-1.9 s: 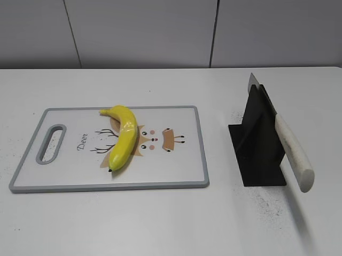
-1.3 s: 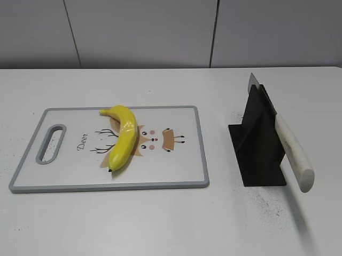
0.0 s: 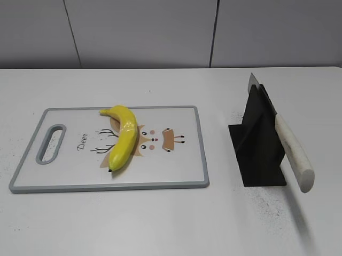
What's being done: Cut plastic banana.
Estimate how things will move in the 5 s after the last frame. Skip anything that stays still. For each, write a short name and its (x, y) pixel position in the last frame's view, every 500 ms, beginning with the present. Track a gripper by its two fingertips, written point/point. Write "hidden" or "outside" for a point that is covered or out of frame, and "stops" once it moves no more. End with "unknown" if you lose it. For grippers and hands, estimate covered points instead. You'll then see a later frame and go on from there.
knife with white handle: (279, 124) (279, 124) (279, 124) (279, 124) (279, 124) (279, 125) (285, 119) (293, 109) (297, 92) (297, 67) (296, 44)
robot's right gripper: outside outside (324, 129)/outside (282, 145)/(316, 147) (274, 155)/(299, 156) (279, 158)/(290, 158) (285, 146)/(296, 147) (299, 126)/(311, 127) (299, 97)/(311, 98) (305, 74)/(317, 76) (310, 50)/(322, 53)

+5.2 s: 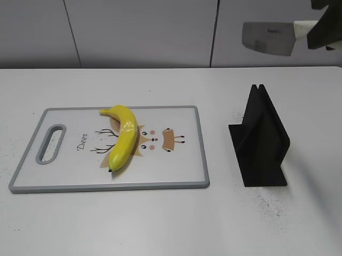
knife with white handle: (296, 36) hidden (246, 0) (201, 19) (154, 43) (138, 47) (139, 48) (140, 50) (145, 66) (152, 97) (160, 122)
robot's left gripper: outside outside outside outside (45, 23)/(44, 55) (65, 51)/(62, 78) (69, 59)/(68, 70) (72, 58)/(71, 68) (74, 64)/(74, 64) (87, 92)/(87, 92) (103, 122)/(103, 122)
robot's right gripper: (310, 39)/(322, 42) outside outside (224, 14)/(228, 7) (184, 41)/(184, 34) (170, 41)/(170, 34) (182, 40)/(182, 34) (179, 46)/(179, 40) (179, 50)/(179, 43) (191, 98)/(191, 93) (195, 135)/(196, 130)

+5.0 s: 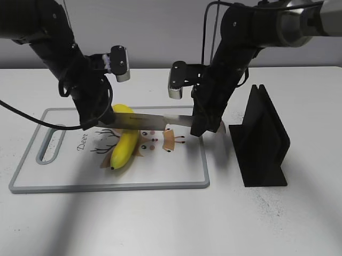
knife with white handle: (160, 122) (161, 121) (162, 116) (160, 82) (160, 58) (166, 55) (176, 42) (205, 26) (240, 14) (275, 28) (305, 55)
robot's left gripper: (103, 121)/(103, 121) (104, 122)/(104, 122) (104, 121)/(104, 121) (96, 71)/(96, 72) (97, 51)/(101, 75) (93, 40)/(100, 66) (70, 2)/(85, 27) outside outside outside outside
robot's right gripper: (195, 135)/(195, 129) (195, 134)/(195, 129) (197, 122)/(197, 117) (199, 67)/(200, 60) (198, 65)/(199, 59) (200, 59)/(201, 52) (209, 40)/(211, 33) (233, 29)/(237, 24) (254, 16)/(263, 14) (283, 41)/(293, 40) (323, 82)/(334, 83)

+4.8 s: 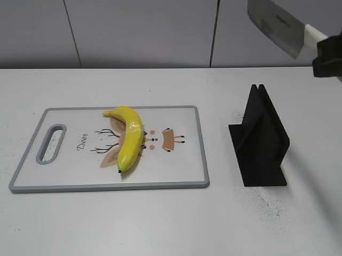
knife with white handle: (305, 45) (307, 75) (296, 92) (295, 93) (289, 102) (284, 110) (277, 120) stops
robot's right gripper: (319, 67)/(330, 67) (318, 101)/(329, 102) (303, 113)/(313, 114) (301, 114)/(311, 115) (293, 125)/(304, 126) (285, 126)/(302, 128) (274, 111)/(315, 116) (336, 110)/outside outside outside outside

